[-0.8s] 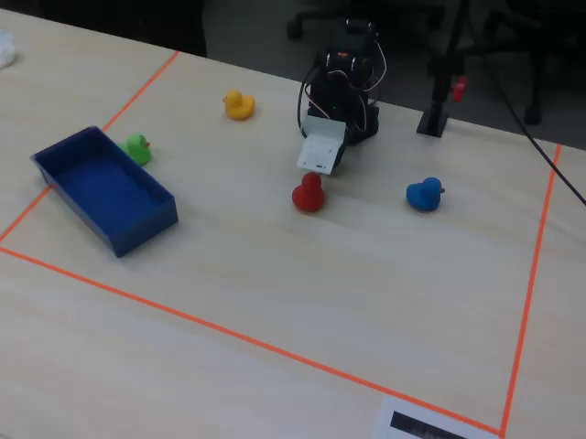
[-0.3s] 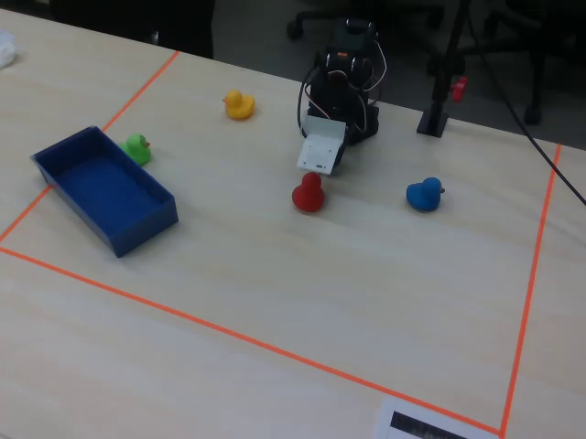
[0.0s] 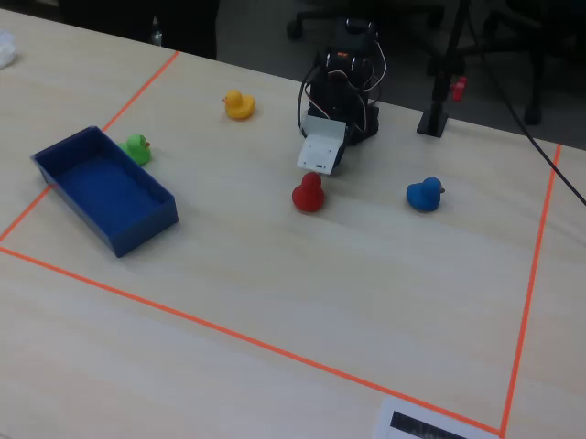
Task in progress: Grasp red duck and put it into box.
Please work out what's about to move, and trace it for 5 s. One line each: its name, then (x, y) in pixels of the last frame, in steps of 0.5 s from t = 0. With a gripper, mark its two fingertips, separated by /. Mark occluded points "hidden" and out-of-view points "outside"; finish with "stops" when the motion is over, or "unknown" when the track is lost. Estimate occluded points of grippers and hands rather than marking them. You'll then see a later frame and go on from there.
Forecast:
red rubber duck: (309, 193) (309, 193) (309, 193) (309, 193) (309, 193) (309, 193) (309, 193) (309, 193) (306, 192) (286, 183) (235, 170)
gripper: (322, 175)/(322, 175) (322, 175)/(322, 175) (322, 175)/(322, 175) (322, 175)/(322, 175) (320, 175)/(320, 175) (316, 174)/(317, 174) (305, 173)/(334, 181) (295, 187)/(326, 196) (295, 187)/(319, 195) (293, 185)/(298, 187) (237, 168)/(241, 170)

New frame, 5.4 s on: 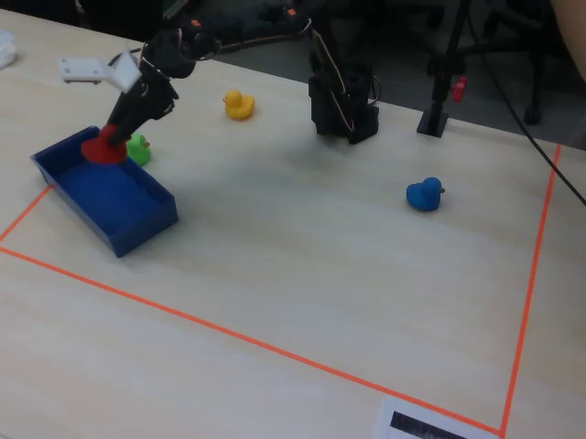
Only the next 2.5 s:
red rubber duck: (104, 146) (103, 164) (102, 182) (101, 200) stops
gripper: (105, 137)/(107, 140) (107, 172)/(107, 175) (84, 170)/(82, 185) (146, 151)/(146, 151) (310, 173)/(310, 173) (317, 174)/(317, 174)

